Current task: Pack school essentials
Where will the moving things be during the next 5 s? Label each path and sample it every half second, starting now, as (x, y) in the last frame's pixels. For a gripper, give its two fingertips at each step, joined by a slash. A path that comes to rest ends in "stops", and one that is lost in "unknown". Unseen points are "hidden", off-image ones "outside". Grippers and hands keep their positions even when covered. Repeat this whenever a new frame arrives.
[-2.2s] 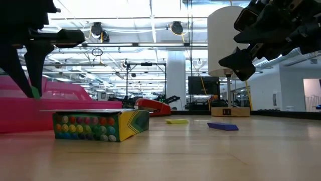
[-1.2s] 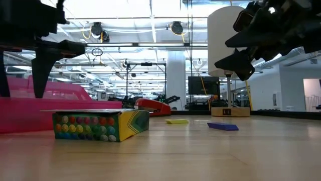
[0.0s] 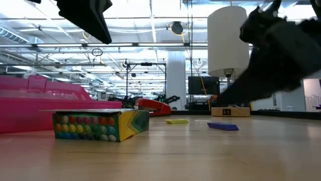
purple eraser: (223, 126) (228, 122) (227, 116) (225, 110) (219, 89) (211, 63) (204, 38) (180, 35) (133, 28) (90, 40) (58, 65)
robot's left gripper: (110, 43)/(109, 43) (114, 39)/(113, 39) (114, 39)/(113, 39) (129, 22)/(127, 21) (178, 32)/(178, 28) (196, 23)/(198, 21) (196, 24)/(197, 23) (176, 34)/(176, 34) (129, 18)/(129, 18) (77, 33)/(76, 33) (49, 46)/(49, 46)
robot's right gripper: (219, 102)/(222, 104) (219, 129)/(225, 124) (225, 134)/(229, 129) (229, 128)/(229, 128) (203, 46)/(203, 47) (198, 32)/(198, 33) (197, 29)/(197, 31) (208, 13)/(203, 30) (227, 17)/(216, 33) stops

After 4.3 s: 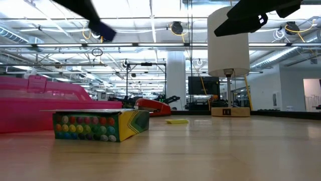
purple eraser: (102, 30) (71, 55) (40, 80) (38, 84) (35, 88) (36, 90) (40, 91) hidden hidden hidden hidden
robot's left gripper: (99, 22)/(98, 22) (56, 38)/(55, 38) (38, 70)/(37, 70) (39, 85)/(36, 85) (44, 83)/(22, 87) (29, 86)/(0, 89) (43, 85)/(21, 89) (34, 96)/(8, 100) (52, 77)/(34, 80) (86, 59)/(79, 63) (95, 53)/(90, 55)
robot's right gripper: (227, 17)/(216, 33) (227, 17)/(216, 33) (227, 17)/(216, 33) (227, 17)/(216, 33) (227, 18)/(216, 34) (227, 18)/(216, 34) (227, 18)/(216, 34) (227, 18)/(216, 34) (212, 32)/(205, 43) (179, 78)/(171, 82) (182, 120)/(174, 119)

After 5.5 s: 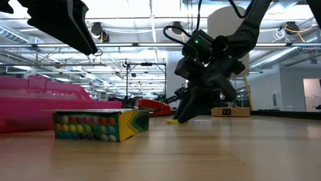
yellow eraser: (177, 121) (178, 97) (177, 66) (173, 32) (168, 10) (169, 10) (152, 22) (135, 34) (106, 46) (55, 68) (40, 89)
robot's left gripper: (96, 52)/(91, 53) (109, 40)/(103, 40) (143, 17)/(135, 24) (164, 8)/(154, 26) outside/(160, 13) outside/(164, 8) (169, 1)/(165, 8) (166, 4)/(164, 8) (105, 44)/(101, 47) (47, 58)/(42, 60) (43, 83)/(36, 86)
robot's right gripper: (182, 129)/(178, 129) (180, 108)/(177, 109) (174, 51)/(171, 57) (173, 29)/(169, 37) (167, 5)/(163, 15) (167, 6)/(163, 16) (167, 6)/(163, 16) (173, 2)/(163, 26) (201, 31)/(187, 62) stops

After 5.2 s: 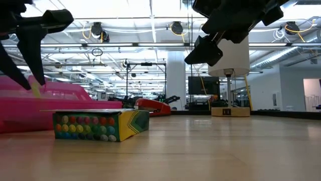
yellow and green crayon box: (101, 125) (101, 125) (101, 125) (101, 125) (101, 125) (101, 125) (101, 125) (99, 125) (100, 112) (100, 70) (86, 18)
robot's left gripper: (42, 85)/(29, 90) (52, 59)/(25, 66) (93, 22)/(79, 15) (84, 49)/(52, 56) (96, 94)/(73, 118) (90, 103)/(80, 114) (98, 97)/(79, 118) (91, 107)/(81, 121) (86, 100)/(84, 101) (104, 17)/(103, 17) outside
robot's right gripper: (201, 32)/(186, 61) (200, 33)/(185, 62) (182, 45)/(173, 61) (173, 72)/(168, 81) (174, 76)/(170, 83) (174, 77)/(170, 84) (174, 77)/(170, 84) (176, 79)/(172, 86) (177, 81)/(173, 87) (194, 66)/(185, 75) (202, 62)/(190, 72)

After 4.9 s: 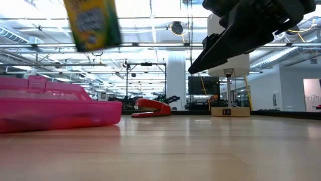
yellow and green crayon box: (91, 12) (67, 42) (64, 54) (61, 66) (52, 64) hidden hidden (19, 82) (29, 84) (40, 84) (40, 100)
robot's left gripper: outside (76, 13)/(76, 13) (74, 42)/(73, 42) (71, 50)/(69, 50) (35, 21)/(34, 21) (1, 30)/(0, 30) (7, 44)/(2, 43) (51, 70)/(43, 69) (86, 73)/(64, 74) (85, 73)/(67, 71) (92, 71)/(77, 68)
robot's right gripper: (202, 63)/(190, 72) (202, 62)/(190, 72) (202, 63)/(190, 72) (202, 63)/(190, 72) (202, 63)/(189, 72) (201, 64)/(189, 71) (200, 63)/(188, 70) (200, 64)/(187, 70) (200, 64)/(187, 70) (201, 64)/(187, 70) (135, 7)/(139, 31)

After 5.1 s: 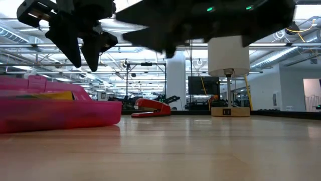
robot's left gripper: (94, 71)/(78, 68) (94, 46)/(87, 44) (99, 3)/(99, 2) (79, 21)/(79, 20) (75, 29)/(74, 29) (76, 34)/(75, 33) (77, 43)/(77, 43) (77, 42)/(76, 42) (76, 43)/(76, 42) (69, 35)/(69, 35) (73, 42)/(73, 42)
robot's right gripper: (117, 18)/(124, 37) (124, 42)/(127, 49) (187, 8)/(186, 12) (232, 25)/(232, 25) (248, 45)/(248, 45) (253, 42)/(253, 42) (255, 38)/(255, 38) (259, 38)/(259, 38) (254, 48)/(254, 48) stops

